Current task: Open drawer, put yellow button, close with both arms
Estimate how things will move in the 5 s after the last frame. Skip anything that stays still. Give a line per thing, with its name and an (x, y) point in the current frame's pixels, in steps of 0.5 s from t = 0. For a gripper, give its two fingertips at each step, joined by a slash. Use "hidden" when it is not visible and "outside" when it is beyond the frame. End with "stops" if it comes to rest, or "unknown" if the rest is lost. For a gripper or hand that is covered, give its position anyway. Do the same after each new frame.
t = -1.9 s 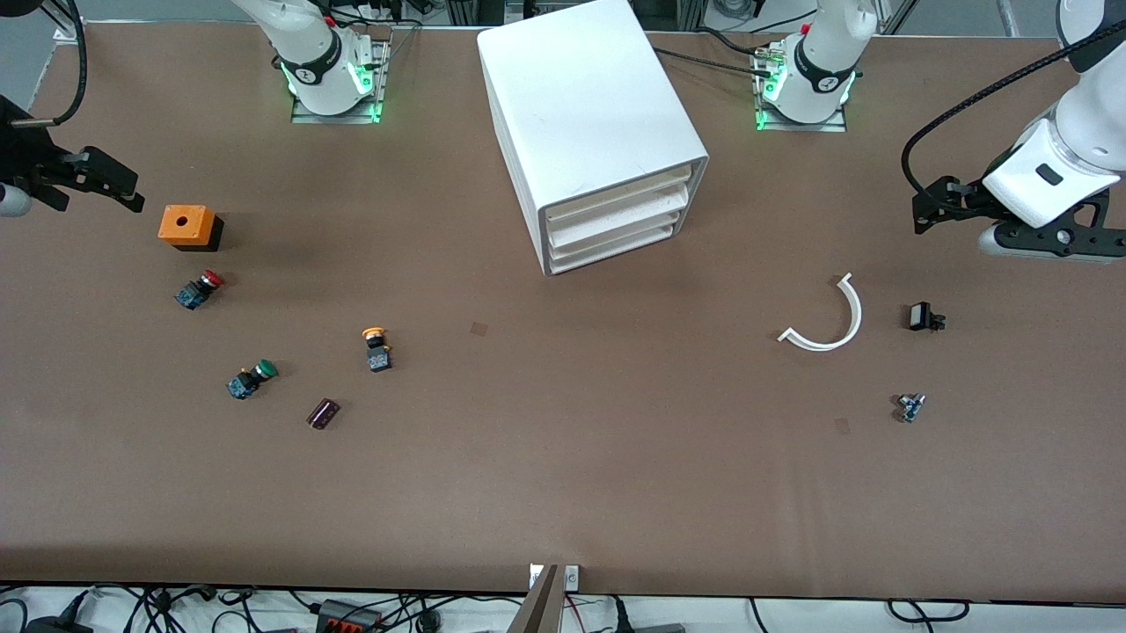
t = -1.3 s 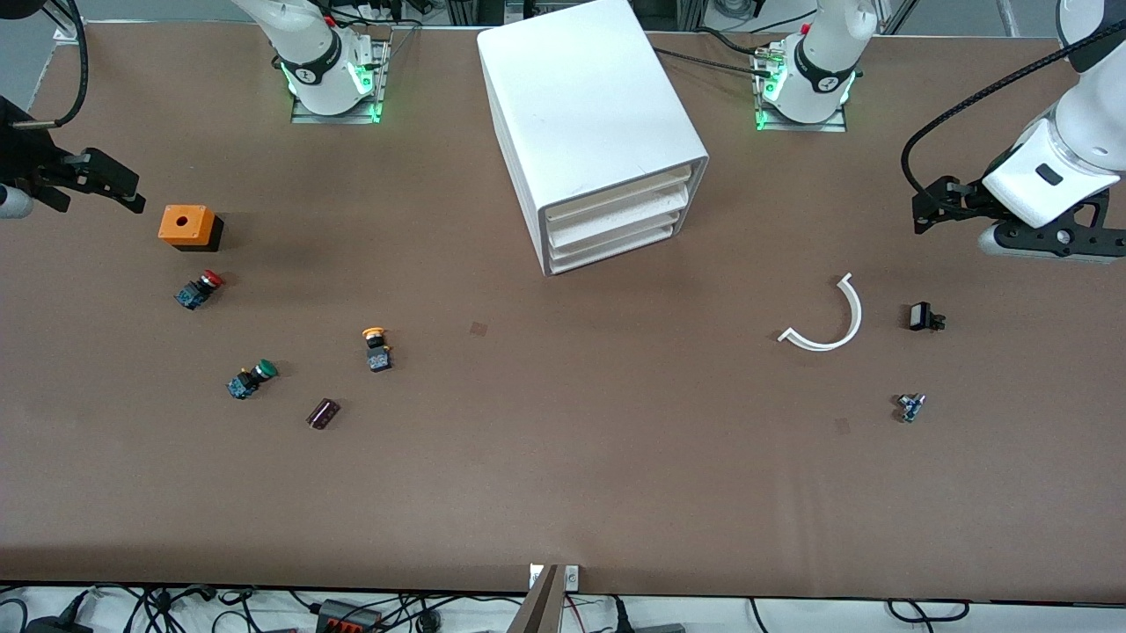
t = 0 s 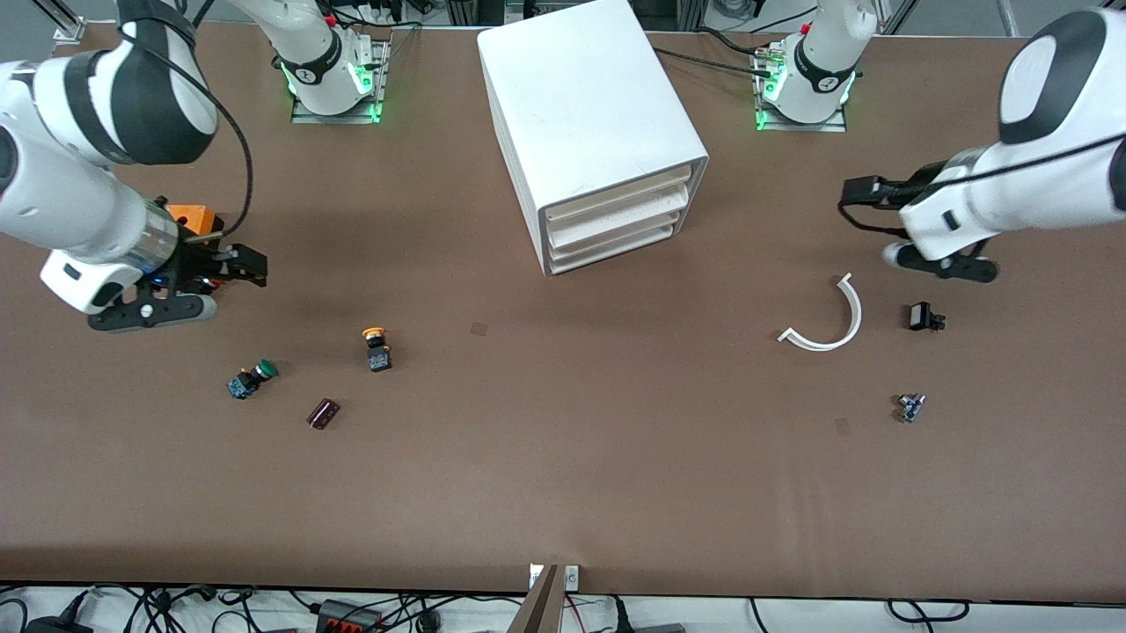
yellow push button: (377, 348) (377, 348) (377, 348) (377, 348) (377, 348) (377, 348) (377, 348) (374, 350) (396, 337) (474, 299) (557, 272)
white drawer: (605, 171) (605, 171) (605, 171) (605, 171) (605, 171) (605, 171) (606, 172) (615, 189) (628, 215) (635, 229) (635, 231)
robot's left gripper: (844, 198)/(901, 210) (752, 200)/(780, 223) (698, 203)/(708, 229) (675, 185)/(679, 211) (665, 182)/(667, 205) (652, 177)/(653, 196) (646, 183)/(646, 188) (651, 204)/(652, 209) (681, 248)/(682, 253) (699, 264)/(701, 287) (747, 258)/(766, 283)
robot's right gripper: (197, 290)/(258, 281) (261, 320)/(317, 309) (293, 344)/(344, 334) (328, 356)/(376, 344) (342, 356)/(387, 345) (358, 354)/(399, 343) (368, 351)/(387, 346) (367, 370)/(388, 364) (384, 344)/(409, 334) (482, 290)/(509, 283) (569, 261)/(594, 253)

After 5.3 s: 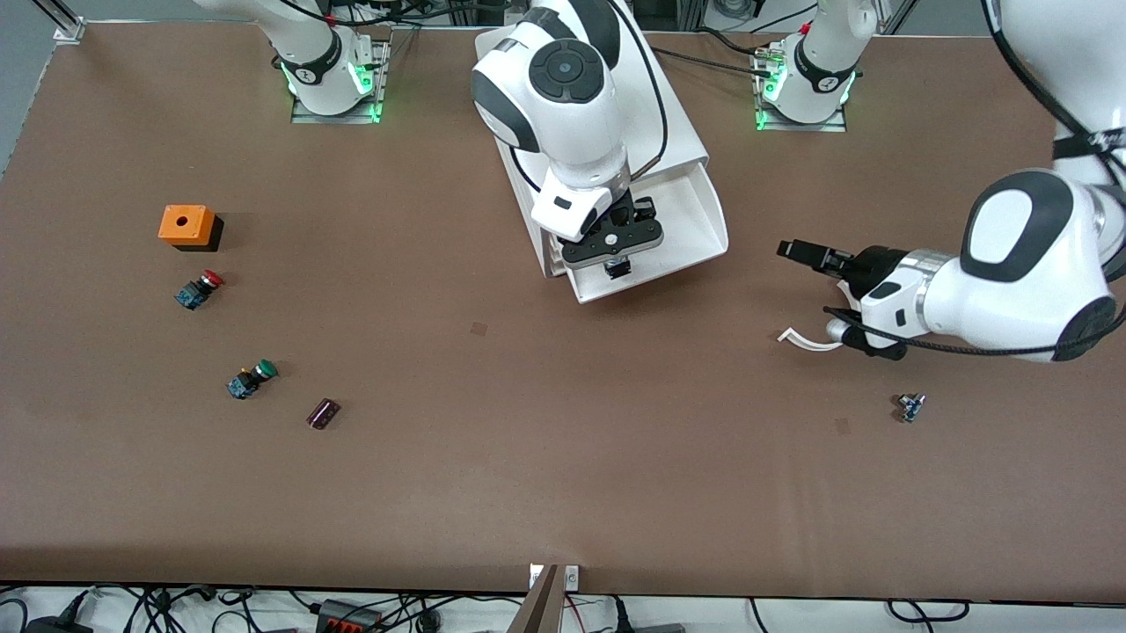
yellow push button: (614, 253) (625, 242) (627, 241) (626, 244) (626, 244) (626, 244) (626, 244) (626, 244) (624, 234) (606, 200) (599, 186)
white drawer: (635, 232) (635, 232) (635, 232) (635, 232) (635, 232) (635, 232) (635, 232) (635, 232) (631, 222) (614, 188) (608, 175)
robot's left gripper: (782, 248)/(821, 263) (857, 225)/(913, 236) (860, 239)/(917, 248) (852, 242)/(910, 246) (841, 262)/(900, 260) (776, 286)/(831, 280) (698, 307)/(746, 292) (651, 310)/(698, 294) (638, 284)/(686, 269) (619, 243)/(668, 232) (611, 230)/(660, 219)
robot's right gripper: (600, 258)/(624, 251) (616, 241)/(640, 235) (614, 244)/(638, 239) (601, 244)/(656, 233) (524, 286)/(587, 282) (349, 338)/(414, 338) (224, 352)/(289, 351) (138, 332)/(206, 335) (27, 305)/(102, 312) (18, 276)/(93, 283) (52, 242)/(122, 247)

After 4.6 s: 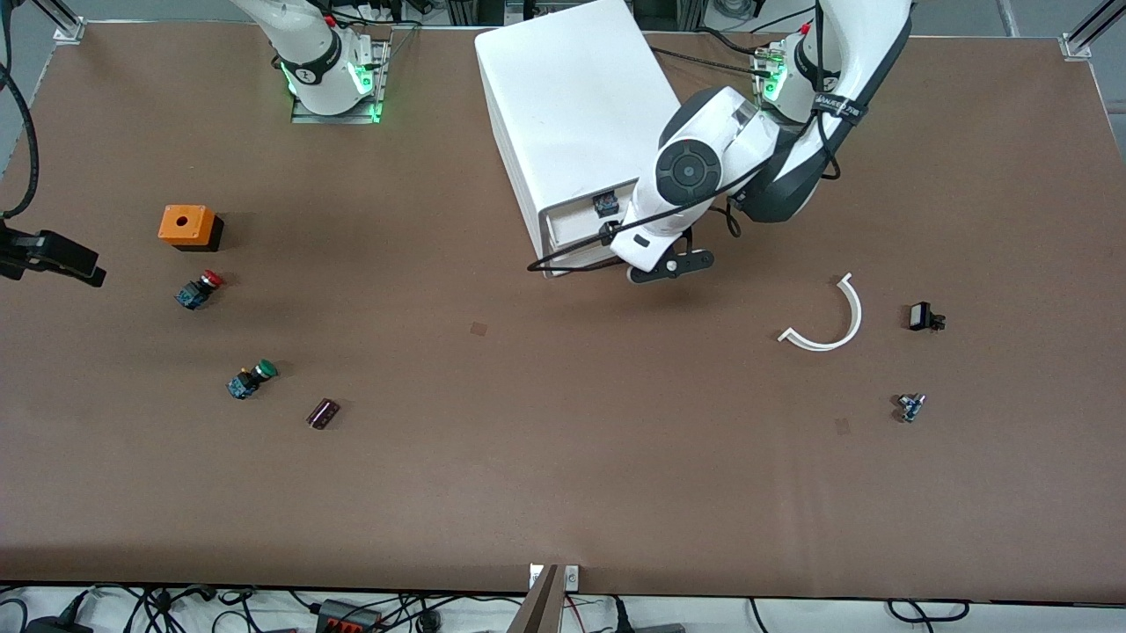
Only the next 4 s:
robot's left gripper: (616, 238)/(665, 226) (609, 227)/(658, 217) (601, 218)/(650, 210) (635, 247)/(686, 239) (774, 282)/(834, 283) (868, 290)/(935, 297) (911, 275)/(984, 284) (912, 250)/(982, 259) (911, 244)/(981, 254)
robot's right gripper: (24, 272)/(98, 279) (55, 239)/(125, 244) (62, 241)/(131, 246) (61, 241)/(130, 246) (58, 241)/(127, 246) (67, 237)/(136, 241) (70, 232)/(140, 235) stops

